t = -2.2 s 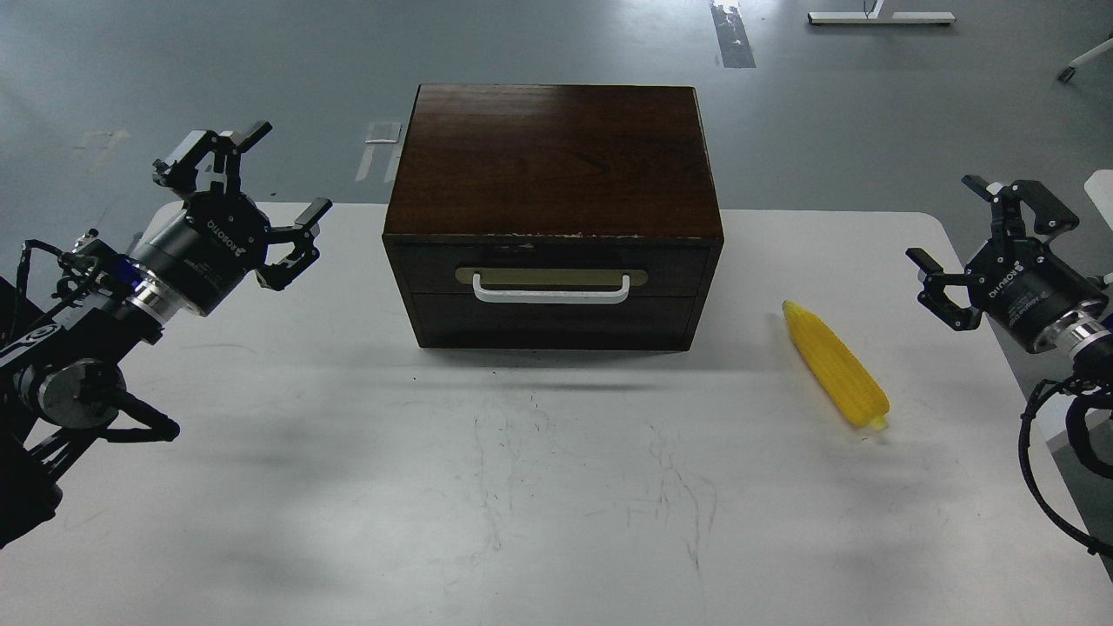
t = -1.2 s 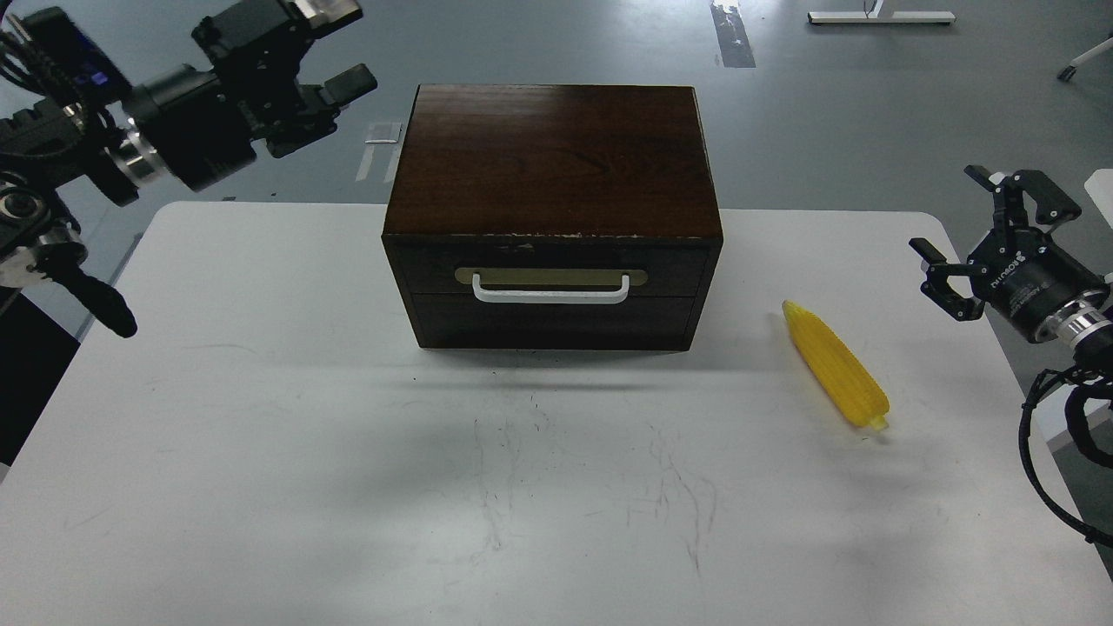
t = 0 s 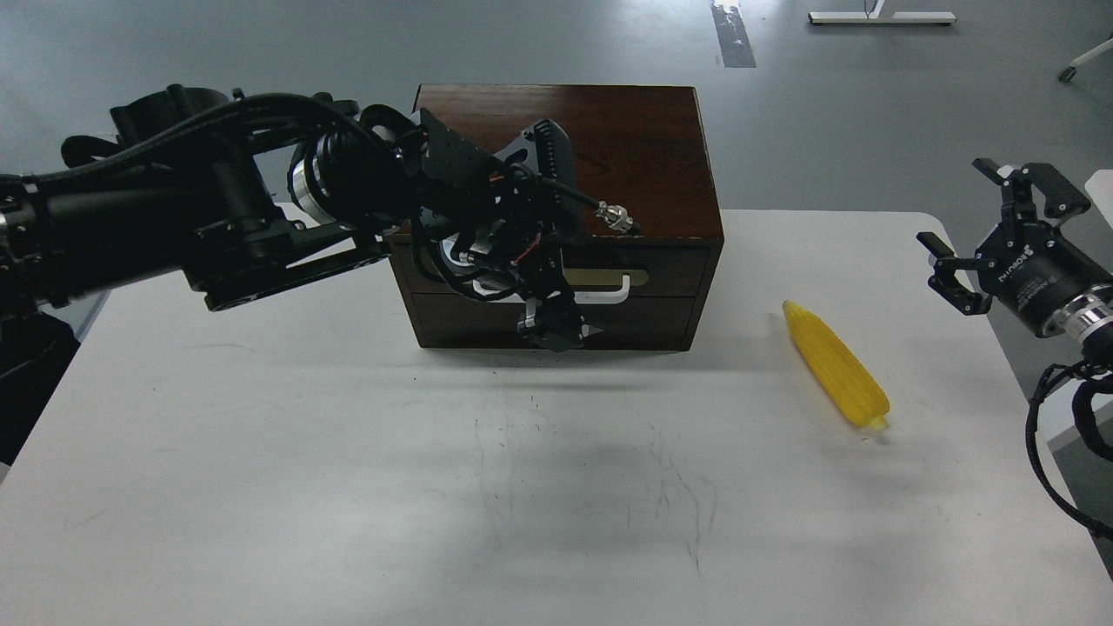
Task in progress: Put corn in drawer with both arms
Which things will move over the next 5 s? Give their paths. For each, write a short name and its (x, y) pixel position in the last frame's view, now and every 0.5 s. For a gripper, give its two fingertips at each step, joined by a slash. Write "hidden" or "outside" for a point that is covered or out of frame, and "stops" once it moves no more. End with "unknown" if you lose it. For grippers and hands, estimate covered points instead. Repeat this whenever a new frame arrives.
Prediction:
dark wooden drawer with white handle: (551, 271) (551, 271) (551, 271) (551, 271) (551, 275) (553, 285) (553, 299) stops
robot's left gripper: (593, 326)/(582, 247) (566, 345)/(560, 268) (559, 355)/(553, 279) (558, 363)/(552, 287) (560, 375)/(555, 300) (573, 402)/(573, 324) (596, 459)/(606, 373) (602, 461)/(612, 372) (667, 296)/(627, 241) (408, 21)/(434, 112) (285, 74)/(339, 149)

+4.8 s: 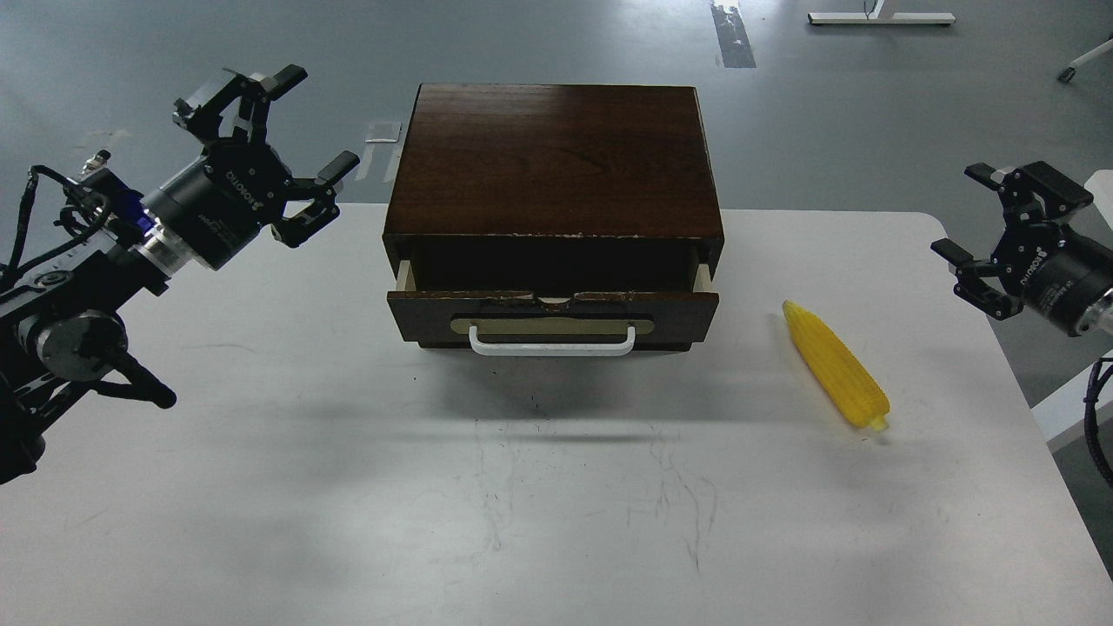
yellow corn cob: (837, 365) (837, 365) (837, 365) (840, 361) (843, 350) (785, 130) (582, 157) (541, 239) (550, 261) (561, 271) (560, 264)
robot's left gripper: (297, 58)/(349, 139) (283, 77)/(341, 150) (280, 77)/(340, 150) (278, 77)/(338, 150) (276, 76)/(336, 149) (271, 68)/(333, 141) (257, 53)/(322, 128) stops
robot's right gripper: (978, 171)/(941, 241) (903, 235)/(941, 264) (859, 356)/(914, 348) (834, 378)/(881, 366) (856, 377)/(862, 375) (830, 148)/(839, 144) (613, 167)/(618, 156) (597, 248)/(598, 235) (606, 286)/(609, 255) (604, 297)/(610, 244) (587, 264)/(598, 200)

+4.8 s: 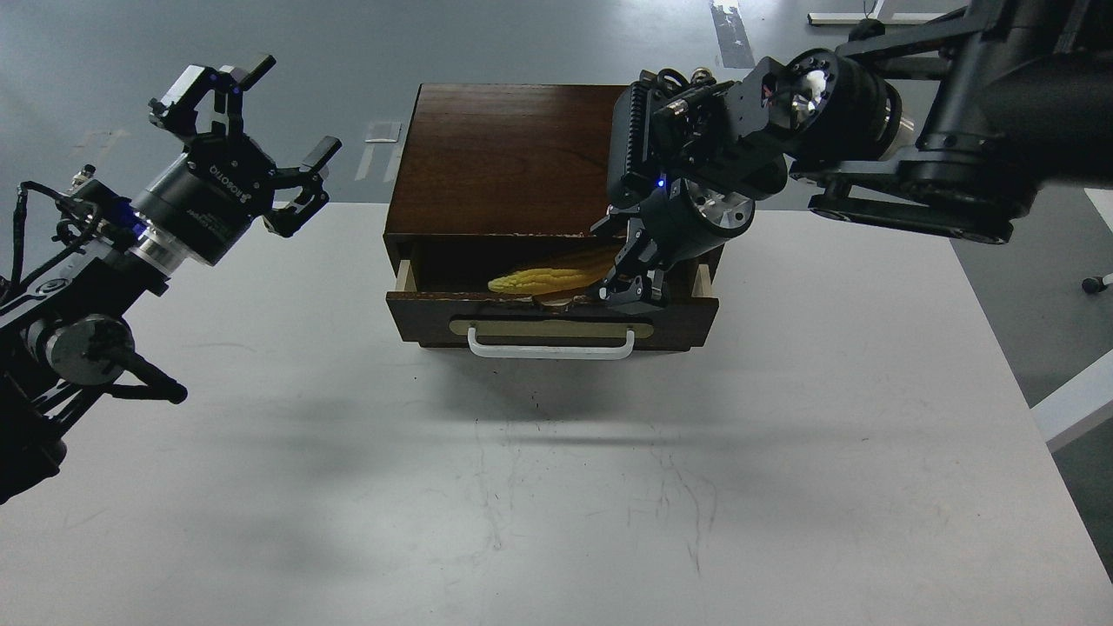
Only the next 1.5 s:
yellow corn cob: (565, 273) (548, 244) (550, 248) (553, 252)
robot's left gripper: (260, 50)/(325, 126) (261, 49)/(326, 125) (274, 68)/(338, 142) (287, 99)/(348, 169)
robot's right gripper: (602, 291)/(608, 234) (575, 123)/(624, 83) (784, 28)/(789, 95) (854, 125)/(822, 195)

